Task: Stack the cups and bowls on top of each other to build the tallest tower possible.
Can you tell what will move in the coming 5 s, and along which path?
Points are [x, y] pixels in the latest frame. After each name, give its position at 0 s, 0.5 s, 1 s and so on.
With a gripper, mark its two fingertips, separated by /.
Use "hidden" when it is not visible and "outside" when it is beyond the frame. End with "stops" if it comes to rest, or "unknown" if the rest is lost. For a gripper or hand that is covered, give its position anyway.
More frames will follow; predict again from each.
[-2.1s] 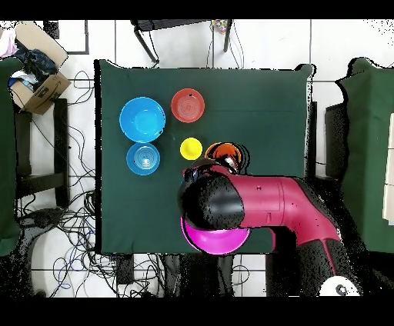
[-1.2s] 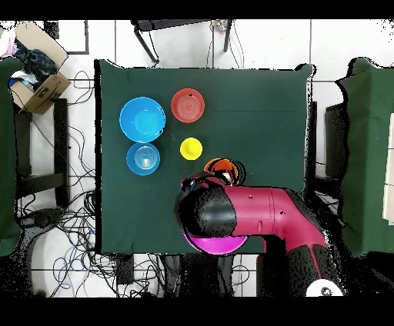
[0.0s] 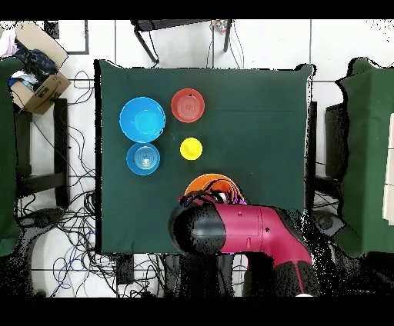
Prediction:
small orange cup: [221, 194] [221, 201] [220, 205] [219, 210] [221, 212] [223, 215] [221, 216] [220, 216] [219, 217] stops
gripper: [208, 193]/[208, 193] [209, 199]/[209, 199] [208, 203]/[208, 203] [207, 208]/[207, 208] [210, 210]/[210, 210] [211, 213]/[211, 213] [208, 216]/[208, 216] stops

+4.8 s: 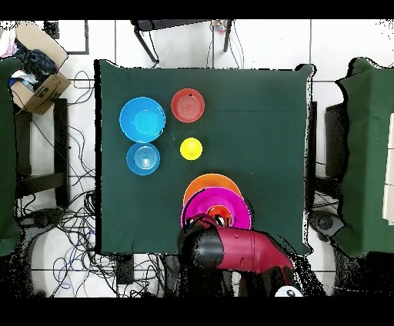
gripper: [207, 217]/[207, 217] [207, 217]/[209, 217] [204, 219]/[217, 218] [205, 221]/[218, 220] [207, 219]/[220, 218] [208, 219]/[222, 219] [206, 220]/[219, 220] [208, 211]/[222, 211] [218, 172]/[233, 172] [221, 144]/[235, 143] [216, 128]/[229, 126]

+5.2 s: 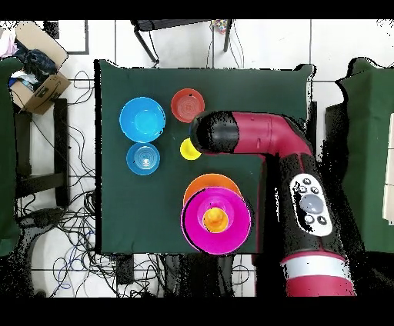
gripper: [212, 120]/[226, 118] [193, 103]/[206, 100] [169, 100]/[182, 96] [169, 107]/[182, 105] [176, 112]/[189, 112] [169, 115]/[182, 116] [160, 114]/[172, 116] [155, 110]/[167, 112] stops

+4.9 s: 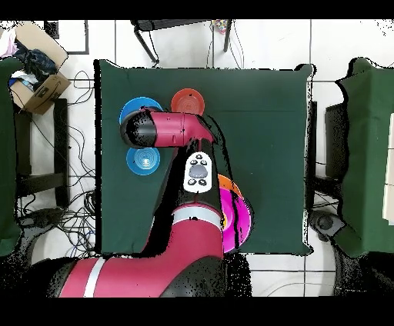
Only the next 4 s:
gripper: [158, 111]/[169, 114] [158, 112]/[169, 116] [157, 117]/[169, 120] [157, 121]/[168, 124] [157, 121]/[168, 125] [157, 125]/[168, 128] [157, 126]/[167, 129] [159, 123]/[161, 123] [157, 119]/[157, 119]

